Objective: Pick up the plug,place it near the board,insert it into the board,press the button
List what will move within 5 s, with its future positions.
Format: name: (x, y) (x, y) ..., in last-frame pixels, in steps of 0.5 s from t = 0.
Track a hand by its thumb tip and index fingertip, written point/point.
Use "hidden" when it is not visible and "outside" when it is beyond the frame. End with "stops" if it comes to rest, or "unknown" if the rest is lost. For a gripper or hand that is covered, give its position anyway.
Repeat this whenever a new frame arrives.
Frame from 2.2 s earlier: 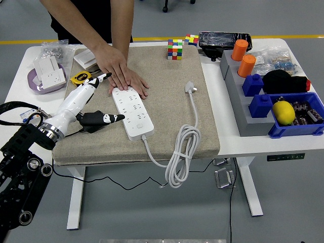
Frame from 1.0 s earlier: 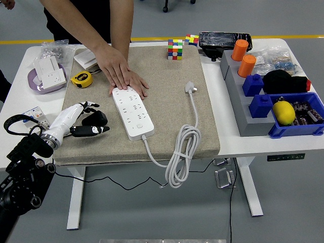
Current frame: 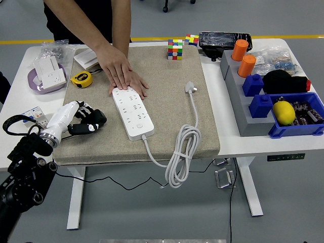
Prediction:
black power adapter plug: (94, 120) (98, 112) (111, 99) (129, 104) (123, 109) (118, 110) (116, 110) stops
white and black robot hand: (98, 126)/(94, 111) (102, 118)/(97, 102) (114, 107)/(111, 88) (132, 112)/(130, 93) (127, 116)/(125, 98) (122, 116)/(120, 99) (119, 116)/(117, 99) (118, 117)/(116, 100) (117, 118)/(115, 101) (119, 117)/(117, 100) (122, 118)/(119, 99)

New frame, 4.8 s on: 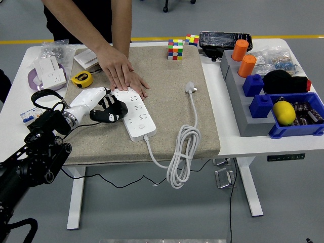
white and black robot hand: (119, 117)/(117, 100) (126, 119)/(121, 97) (128, 104)/(120, 84) (123, 80)/(116, 65) (129, 101)/(120, 84) (129, 116)/(120, 100) (129, 121)/(118, 106) (130, 123)/(118, 108) (136, 121)/(127, 106) (145, 121)/(137, 105) (150, 121)/(143, 104)

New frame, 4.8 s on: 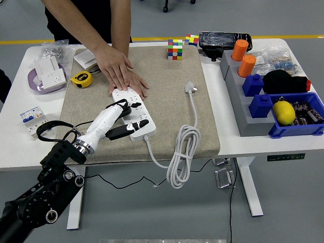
white and black robot hand: (149, 121)/(141, 104) (152, 121)/(146, 104) (153, 118)/(146, 99) (135, 118)/(124, 100) (128, 121)/(113, 102) (135, 124)/(119, 104) (140, 126)/(125, 105) (148, 124)/(136, 101) (163, 133)/(155, 104) (160, 143)/(161, 118) (146, 144)/(155, 130)

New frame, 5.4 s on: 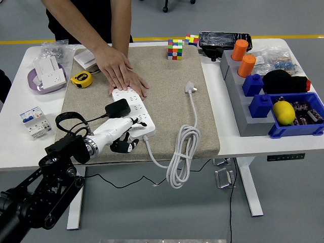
white and black robot hand: (138, 140)/(146, 126) (136, 140)/(143, 127) (136, 138)/(143, 126) (135, 138)/(142, 127) (134, 141)/(142, 128) (136, 124)/(143, 110) (128, 101)/(128, 90) (112, 93)/(114, 78) (117, 110)/(120, 81) (130, 122)/(131, 92) (129, 132)/(135, 110)

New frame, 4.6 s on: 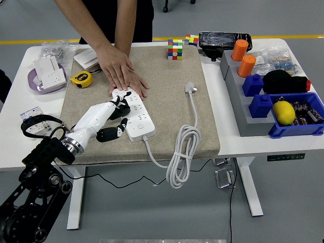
white and black robot hand: (127, 119)/(131, 93) (129, 135)/(137, 115) (129, 140)/(139, 128) (133, 137)/(143, 125) (133, 138)/(143, 125) (133, 140)/(143, 127) (135, 139)/(145, 127) (135, 136)/(145, 124) (134, 135)/(144, 123) (132, 136)/(142, 124) (131, 138)/(142, 126)

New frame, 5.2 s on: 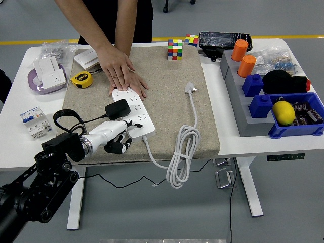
black power adapter plug: (118, 109) (118, 109) (118, 109) (118, 109) (118, 109) (118, 109) (118, 109) (118, 108) (116, 108) (111, 102) (100, 92)
white and black robot hand: (131, 139)/(142, 126) (134, 130)/(144, 117) (138, 110)/(144, 92) (136, 109)/(129, 84) (128, 120)/(118, 89) (126, 120)/(118, 98) (124, 119)/(117, 100) (121, 118)/(116, 100) (118, 117)/(113, 101) (112, 111)/(106, 95) (101, 102)/(95, 86)

